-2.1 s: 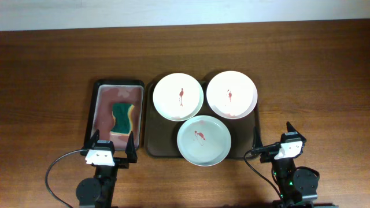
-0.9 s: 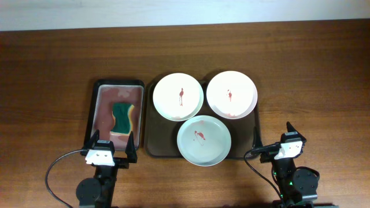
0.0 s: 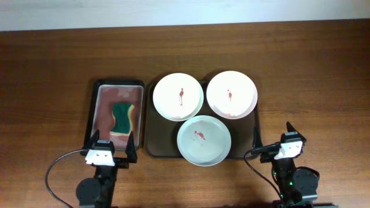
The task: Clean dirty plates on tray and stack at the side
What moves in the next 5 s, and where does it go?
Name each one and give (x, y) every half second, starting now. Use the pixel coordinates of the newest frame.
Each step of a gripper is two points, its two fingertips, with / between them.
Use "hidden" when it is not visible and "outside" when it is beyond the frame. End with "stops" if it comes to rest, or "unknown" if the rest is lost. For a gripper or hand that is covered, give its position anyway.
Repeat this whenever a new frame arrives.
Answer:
green and yellow sponge: (123, 118) (123, 118) (123, 118) (123, 118) (123, 118) (122, 119) (123, 121) (124, 123) (124, 125) (124, 131) (118, 109)
robot's left gripper: (100, 131)/(131, 133) (100, 131)/(131, 133) (101, 133)/(131, 134) (97, 129)/(127, 128) (96, 116)/(126, 111) (95, 101)/(124, 96) (115, 117)/(133, 111) (125, 117)/(125, 117) (120, 122)/(129, 119) (124, 126)/(124, 126) (117, 96)/(117, 96)
robot's right gripper: (255, 128)/(286, 123) (255, 128)/(286, 123) (255, 128)/(286, 123) (255, 131)/(284, 127) (257, 123)/(288, 120) (246, 115)/(274, 109) (242, 116)/(270, 112) (241, 120)/(265, 118) (231, 137)/(243, 138) (226, 142)/(231, 142) (223, 136)/(223, 136)

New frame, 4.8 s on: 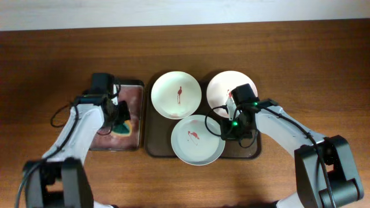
green and yellow sponge: (121, 124) (113, 88) (115, 96) (154, 107) (184, 116) (179, 119) (165, 121) (138, 120) (128, 120) stops
pale blue plate: (198, 140) (199, 138) (199, 138) (199, 138) (199, 138) (197, 138) (201, 133) (213, 117) (234, 103) (271, 91) (294, 100)
robot's left gripper: (122, 119)/(122, 119) (109, 84)/(109, 84) (111, 92)/(111, 92) (126, 112)/(126, 112) (199, 117)/(199, 117) (188, 130)/(188, 130) (158, 109)/(158, 109) (128, 113)/(128, 113) stops
robot's right gripper: (222, 137)/(222, 137) (223, 136)/(223, 136) (223, 136)/(223, 136) (223, 136)/(223, 136) (223, 137)/(223, 137) (221, 138)/(221, 138) (224, 141)/(225, 141) (239, 120)/(239, 120) (240, 94)/(240, 94) (278, 95)/(278, 95) (312, 114)/(315, 116)

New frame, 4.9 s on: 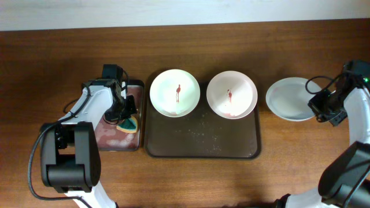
green and yellow sponge: (128, 120) (128, 118) (127, 121) (127, 120) (127, 120) (127, 120) (128, 120) (128, 121) (127, 119) (126, 115) (123, 96)
pale blue plate: (294, 99) (292, 107) stops
pale green plate: (175, 93) (175, 93) (175, 93) (175, 93) (178, 102) (181, 111) (183, 119) (179, 122) (180, 122) stops
robot's left gripper: (129, 115)/(129, 115) (121, 121)/(137, 117) (123, 124)/(135, 122) (114, 110)/(139, 104) (114, 112)/(139, 106) (127, 110)/(128, 110) (117, 123)/(137, 118) (129, 122)/(129, 122) (125, 115)/(131, 113) (128, 117)/(128, 117) (119, 91)/(119, 91)
robot's right gripper: (315, 114)/(315, 114) (261, 99)/(271, 104) (204, 105)/(217, 105) (193, 101)/(199, 102) (201, 121)/(207, 122) (205, 118)/(210, 119) (208, 118)/(208, 118) (203, 124)/(204, 124) (205, 119)/(207, 119) (206, 121)/(207, 121) (205, 122)/(209, 122)

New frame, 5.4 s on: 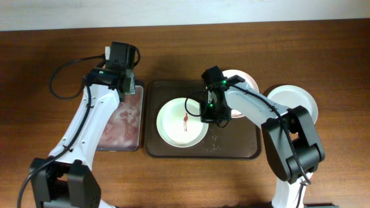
green and yellow sponge: (123, 84) (125, 95) (128, 111) (150, 113) (174, 108) (189, 116) (178, 117) (156, 106) (145, 110) (133, 114) (129, 115)
pale green plate: (183, 122) (183, 122) (183, 122) (183, 122) (183, 122) (182, 122) (179, 121) (176, 120) (189, 112) (202, 103) (203, 93)
robot's left gripper: (115, 85)/(115, 85) (114, 85)/(114, 85) (128, 109)/(128, 109) (137, 107)/(137, 107) (165, 100)/(165, 100) (193, 116)/(193, 116) (177, 120)/(177, 120) (156, 103)/(156, 103) (133, 107)/(133, 107) (121, 106)/(141, 104) (135, 106)/(135, 106)
robot's right gripper: (207, 122)/(207, 122) (207, 122)/(207, 122) (207, 122)/(207, 122) (207, 122)/(208, 122) (207, 122)/(208, 122) (206, 122)/(206, 122) (204, 124)/(204, 124) (201, 123)/(209, 125) (202, 127)/(202, 127) (229, 94)/(229, 94) (221, 89)/(221, 89)

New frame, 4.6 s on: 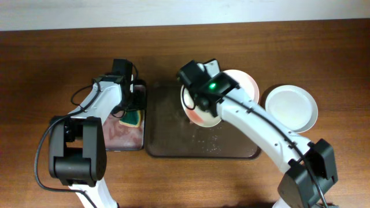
pale green plate: (204, 102) (203, 91) (214, 80) (268, 85) (248, 82) (209, 77) (238, 79) (284, 89) (287, 106) (293, 107) (293, 107)
pale pink plate: (234, 94) (234, 94) (234, 94) (234, 94) hidden hidden (234, 94) (234, 94) (233, 94) (233, 94) (210, 111)
robot's left gripper: (122, 108)/(142, 105) (129, 107)/(134, 106) (132, 119)/(132, 119) (123, 121)/(142, 118) stops
robot's right gripper: (225, 92)/(225, 92) (221, 88)/(221, 88) (242, 81)/(242, 81) (319, 99)/(319, 99) (266, 84)/(266, 84) (232, 74)/(232, 74) (242, 76)/(242, 76) (309, 108)/(309, 108) (296, 108)/(310, 122) (245, 101)/(258, 106) (235, 120)/(236, 120)

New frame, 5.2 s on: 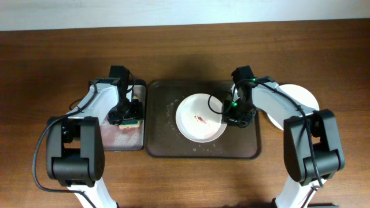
green and yellow sponge: (130, 114) (130, 114) (130, 114) (129, 114) (128, 114) (129, 116) (125, 108) (121, 96) (120, 91) (124, 103) (128, 112)
pale pink plate: (201, 118) (201, 118) (206, 114) (206, 111) (206, 109) (206, 109) (206, 109) (206, 109) (206, 109) (201, 112) (193, 117)
robot's left gripper: (124, 121)/(141, 118) (124, 121)/(141, 118) (124, 121)/(141, 118) (123, 120)/(142, 117) (128, 113)/(136, 112) (124, 115)/(139, 112) (123, 104)/(123, 104) (105, 95)/(105, 95) (108, 94)/(108, 94) (119, 97)/(119, 97) (128, 109)/(128, 109)
robot's right gripper: (223, 123)/(228, 124) (222, 107)/(227, 108) (223, 121)/(233, 125) (229, 118)/(229, 118) (229, 118)/(229, 118) (229, 119)/(229, 119) (229, 119)/(229, 119) (229, 119)/(229, 119) (229, 119)/(229, 119) (227, 117)/(227, 117) (216, 121)/(216, 121)

